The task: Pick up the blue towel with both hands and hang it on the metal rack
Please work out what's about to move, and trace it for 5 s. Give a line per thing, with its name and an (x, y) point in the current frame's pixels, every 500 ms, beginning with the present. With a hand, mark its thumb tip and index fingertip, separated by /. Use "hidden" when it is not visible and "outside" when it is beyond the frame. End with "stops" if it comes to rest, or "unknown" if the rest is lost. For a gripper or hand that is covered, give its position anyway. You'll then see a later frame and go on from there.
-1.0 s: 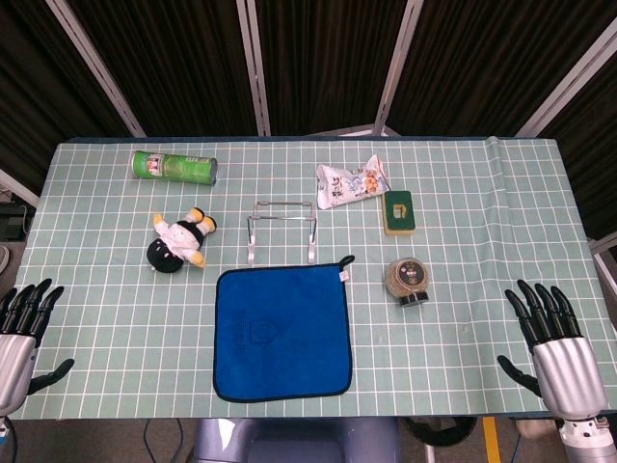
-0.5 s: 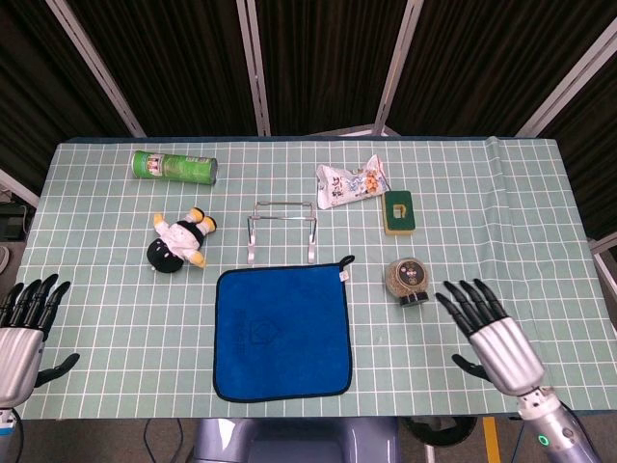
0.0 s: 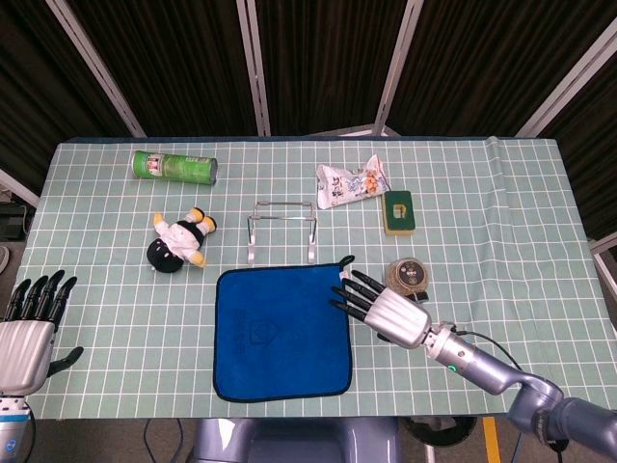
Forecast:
left robot hand: (82, 348)/(75, 278) (78, 346)/(71, 276) (79, 345)/(72, 274) (79, 343)/(72, 273) (78, 343)/(71, 273) (80, 343)/(73, 273) (129, 332)/(140, 282) (187, 332)/(210, 300) (208, 336)/(233, 310) (221, 331)/(243, 311) (230, 328)/(250, 312)
right robot hand: (376, 335)/(330, 301) (355, 331)/(309, 303) (343, 326)/(303, 299) (335, 325)/(299, 302) (329, 324)/(296, 302) (325, 322)/(307, 310) (322, 323)/(311, 314) stops

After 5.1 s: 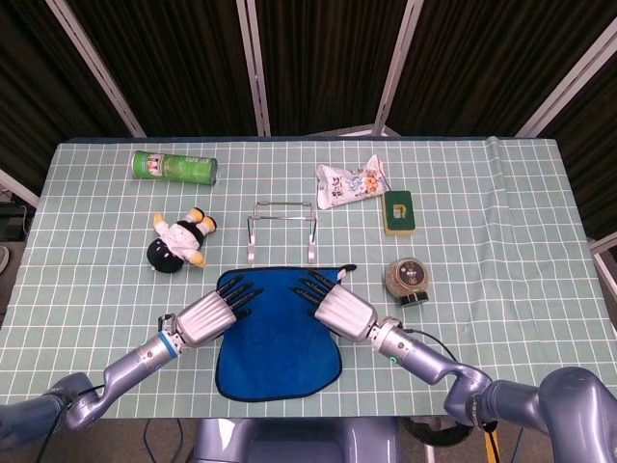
blue towel: (279, 333) (280, 333) (284, 328) (283, 296) (279, 244) (279, 225) (277, 226) (276, 232) (273, 236) stops
left robot hand: (231, 328)/(251, 312) (236, 327)/(253, 315) (236, 319)/(248, 308) (231, 284)/(242, 271) (224, 229)/(234, 215) (219, 211)/(226, 198) (214, 213)/(220, 201) (212, 220)/(220, 203) (209, 233)/(225, 176) (168, 247)/(168, 185) (111, 306)/(99, 238)
right robot hand: (320, 322)/(308, 312) (320, 322)/(308, 312) (322, 317)/(310, 306) (325, 283)/(313, 271) (328, 227)/(317, 214) (334, 211)/(324, 197) (334, 215)/(324, 201) (335, 219)/(325, 202) (336, 229)/(320, 180) (373, 254)/(358, 196) (464, 311)/(467, 245)

